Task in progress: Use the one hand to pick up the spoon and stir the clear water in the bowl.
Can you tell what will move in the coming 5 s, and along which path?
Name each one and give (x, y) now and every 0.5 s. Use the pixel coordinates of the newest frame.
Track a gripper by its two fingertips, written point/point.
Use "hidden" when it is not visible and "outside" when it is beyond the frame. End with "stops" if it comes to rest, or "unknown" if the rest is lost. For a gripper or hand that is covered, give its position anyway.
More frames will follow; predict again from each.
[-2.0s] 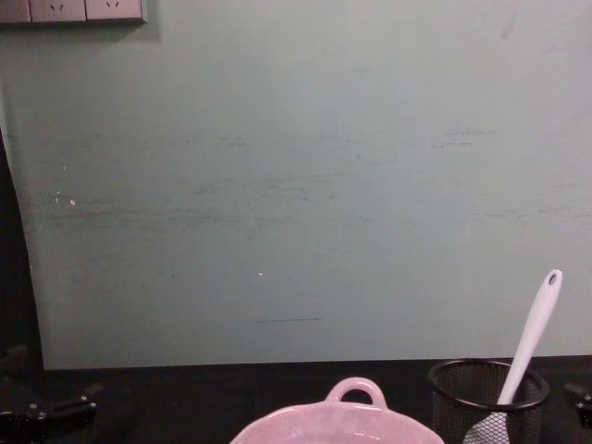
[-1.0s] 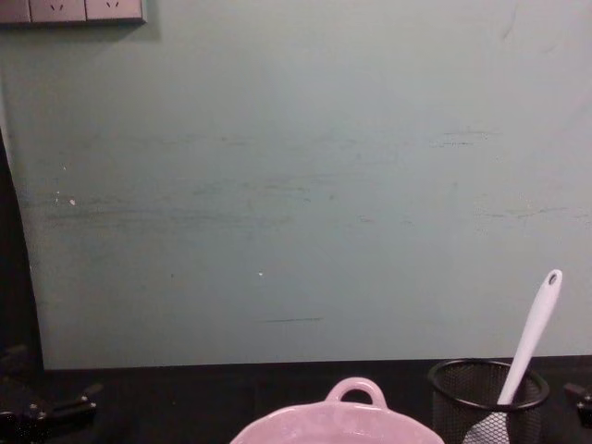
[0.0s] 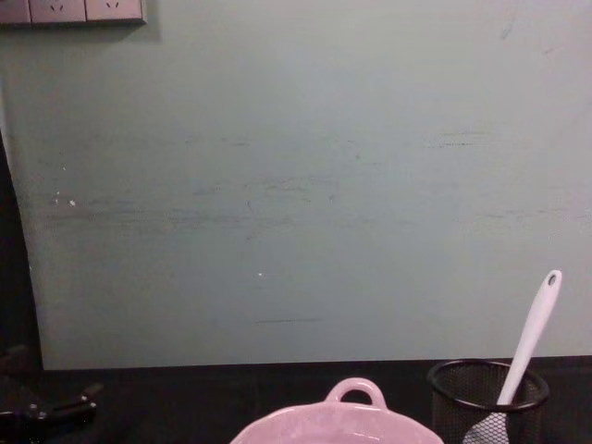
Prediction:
white silicone spatula spoon: (512, 385) (512, 385) (512, 385) (512, 385) (512, 385) (513, 363) (503, 299) (486, 236) (451, 228) (404, 246) (358, 281)
robot's right gripper: outside (557, 302)/outside (525, 279)/(575, 313) (521, 285)/(556, 312) (534, 288)/(546, 298) (537, 270)/(544, 275) (514, 186)/(521, 188) (476, 111)/(484, 112) (474, 108)/(482, 108) (466, 113)/(474, 113) (301, 173)/(310, 172)

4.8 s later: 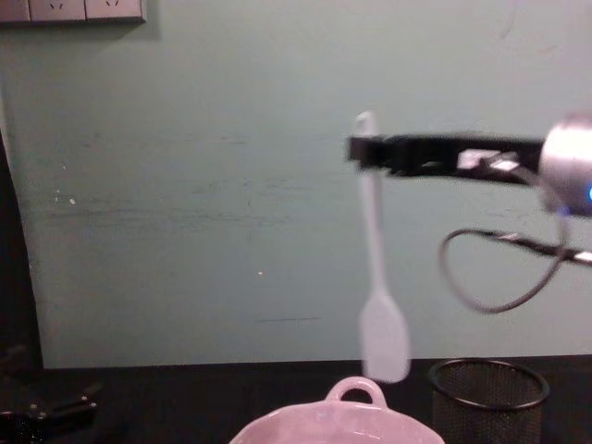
white silicone spatula spoon: (376, 257) (330, 316) (290, 365) (302, 363) (342, 363) (334, 375) (280, 369) (310, 353) (361, 361) (307, 379) (261, 365)
robot's right gripper: (357, 147)/(365, 146) (267, 206)/(276, 204) (276, 259)/(285, 257) (271, 258)/(280, 256) (334, 252)/(342, 250) (325, 267)/(333, 265) (258, 260)/(267, 258) (287, 244)/(295, 242) (355, 255)/(363, 254) (292, 268)/(301, 265) (241, 256)/(250, 254)

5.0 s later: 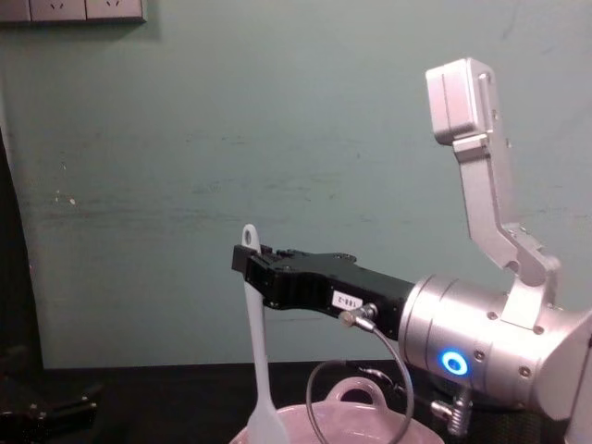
white silicone spatula spoon: (261, 365) (322, 355) (356, 364) (314, 378) (291, 371) (315, 358) (359, 365) (316, 370) (273, 376) (297, 366) (364, 363)
robot's right gripper: (241, 256)/(250, 254) (300, 241)/(308, 239) (356, 255)/(364, 253) (304, 264)/(314, 263) (252, 257)/(261, 256) (294, 250)/(302, 248) (355, 261)/(364, 260) (307, 275)/(316, 273) (243, 271)/(253, 269) (276, 260)/(285, 259) (344, 258)/(353, 256)

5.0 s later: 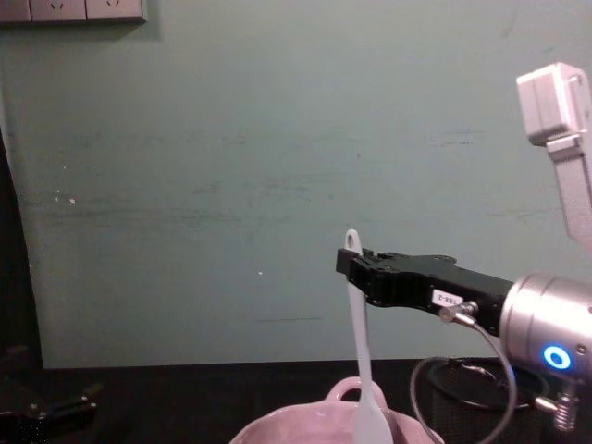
white silicone spatula spoon: (364, 363) (314, 381) (275, 383) (286, 366) (337, 365) (355, 375) (308, 374) (281, 371) (321, 366) (309, 382) (298, 398)
robot's right gripper: (344, 258)/(353, 256) (316, 269)/(325, 267) (241, 274)/(250, 272) (250, 257)/(259, 255) (329, 259)/(337, 257) (334, 270)/(342, 268) (266, 278)/(275, 276) (252, 263)/(260, 261) (308, 258)/(316, 256) (331, 264)/(340, 262) (270, 285)/(280, 283)

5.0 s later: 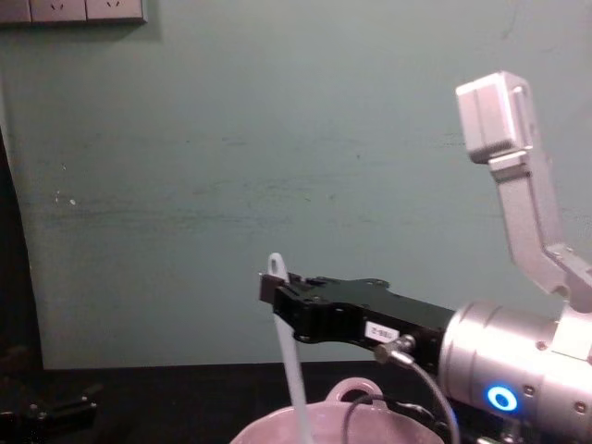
white silicone spatula spoon: (298, 398) (296, 359) (349, 297) (459, 258) (504, 307) (510, 353) (517, 382) (521, 384) stops
robot's right gripper: (270, 285)/(280, 283) (242, 264)/(251, 262) (320, 179)/(329, 177) (466, 129)/(475, 129) (503, 217)/(512, 218) (530, 261)/(538, 265) (537, 261)/(560, 274) (527, 264)/(579, 293) (579, 209)/outside outside outside

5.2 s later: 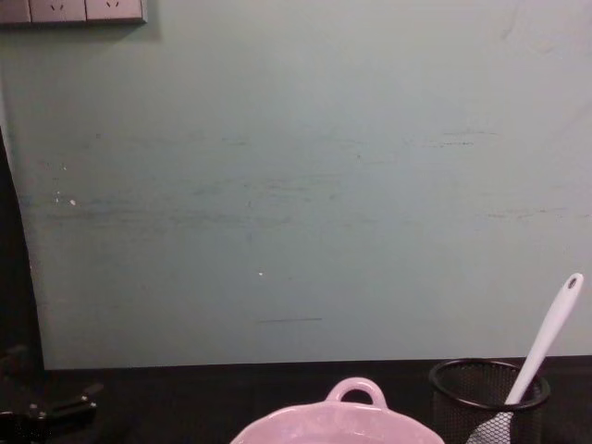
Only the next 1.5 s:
robot's right gripper: outside (560, 369)/outside (571, 395)/outside (570, 393)/outside

